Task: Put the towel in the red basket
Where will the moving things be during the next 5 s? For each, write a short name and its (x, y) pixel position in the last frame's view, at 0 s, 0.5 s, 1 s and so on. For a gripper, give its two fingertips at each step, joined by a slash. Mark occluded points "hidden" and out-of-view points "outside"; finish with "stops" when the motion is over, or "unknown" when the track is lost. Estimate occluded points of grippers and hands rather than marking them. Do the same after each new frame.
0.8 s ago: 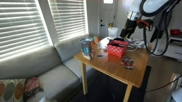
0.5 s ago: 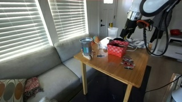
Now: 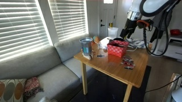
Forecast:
blue and white striped towel: (134, 43) (134, 43) (134, 43) (134, 43) (134, 43) (134, 42) (133, 40) (131, 37) (123, 30) (116, 25) (113, 33)
gripper: (128, 38)/(122, 41) (130, 37)/(123, 40) (135, 38)/(128, 39) (140, 40)/(132, 41) (140, 43)/(133, 44) (137, 44)/(133, 44) (136, 43)/(134, 43) (135, 34)/(134, 34) (130, 24)/(129, 24) (120, 23)/(119, 23) (117, 32)/(116, 31)

